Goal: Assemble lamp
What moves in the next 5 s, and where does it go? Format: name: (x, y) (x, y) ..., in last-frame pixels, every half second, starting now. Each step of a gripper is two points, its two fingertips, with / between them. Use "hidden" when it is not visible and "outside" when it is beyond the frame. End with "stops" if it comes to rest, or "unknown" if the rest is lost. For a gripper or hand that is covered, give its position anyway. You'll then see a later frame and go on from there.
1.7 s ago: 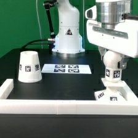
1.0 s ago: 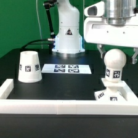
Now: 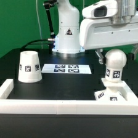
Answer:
white lamp bulb: (115, 65) (114, 65) (113, 66) (113, 66) (113, 66) (112, 66) (112, 66) (111, 67) (111, 67) (112, 67) (114, 67)
white lamp base: (112, 93) (112, 93) (111, 93) (110, 93) (110, 93) (110, 93) (109, 94) (109, 94) (108, 94) (110, 94) (112, 93)
gripper: (106, 63)/(130, 60) (106, 64)/(126, 60) (111, 66)/(119, 60) (115, 66)/(111, 60) (117, 67)/(108, 61) (114, 68)/(108, 62) (107, 67)/(109, 63) (102, 67)/(114, 64) (100, 66)/(118, 65) (101, 64)/(122, 65) (104, 64)/(125, 66)

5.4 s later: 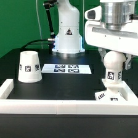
white lamp base: (112, 93) (112, 93) (112, 93) (112, 93) (112, 93) (112, 93) (111, 93) (111, 93) (111, 93) (110, 93) (109, 94)
gripper: (107, 63)/(125, 67) (110, 62)/(124, 68) (108, 61)/(130, 66) (106, 63)/(132, 65) (104, 67)/(129, 65) (105, 68)/(125, 64) (108, 70)/(119, 63) (115, 70)/(113, 63) (119, 70)/(107, 63) (117, 70)/(107, 64) (109, 70)/(106, 64)

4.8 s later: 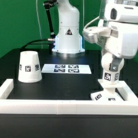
white lamp base: (109, 94) (108, 94) (109, 94) (111, 94) (112, 94) (112, 94) (111, 93) stops
gripper: (113, 70)/(106, 64) (106, 69)/(110, 65) (104, 68)/(116, 66) (102, 66)/(121, 66) (103, 65)/(124, 67) (104, 65)/(125, 68) (110, 64)/(125, 69) (115, 63)/(126, 69) (115, 60)/(131, 66) (113, 57)/(132, 63) (109, 58)/(130, 63)

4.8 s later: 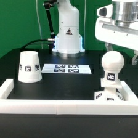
gripper: (113, 57)/(132, 63) (96, 59)/(118, 63) (89, 60)/(111, 64) (58, 57)/(79, 59) (48, 57)/(69, 59) (43, 50)/(63, 51) (39, 48)/(58, 49) (34, 49)/(53, 50) (31, 53)/(51, 53) (31, 56)/(50, 56) (35, 58)/(47, 57)

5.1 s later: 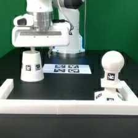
white lamp shade: (32, 67) (44, 59) (56, 51) (69, 43) (74, 42) (97, 31) (100, 29) (107, 37) (114, 44) (118, 52) (114, 59)
gripper: (38, 58)/(46, 57) (47, 58)/(48, 58) (68, 48)/(69, 48) (79, 34)/(80, 34) (82, 34)/(83, 34) (109, 21)/(111, 21) (112, 19)/(113, 19) (124, 18)/(126, 18) (130, 29)/(131, 29) (131, 41)/(133, 41) (127, 48)/(129, 47)

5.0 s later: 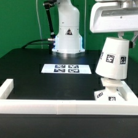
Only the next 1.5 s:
white lamp base: (111, 92) (109, 92) (100, 91) (100, 91)
white lamp shade: (114, 59) (111, 65) (102, 66) (102, 68)
gripper: (127, 48)/(129, 47) (123, 51)/(127, 51) (115, 50)/(135, 50) (114, 42)/outside

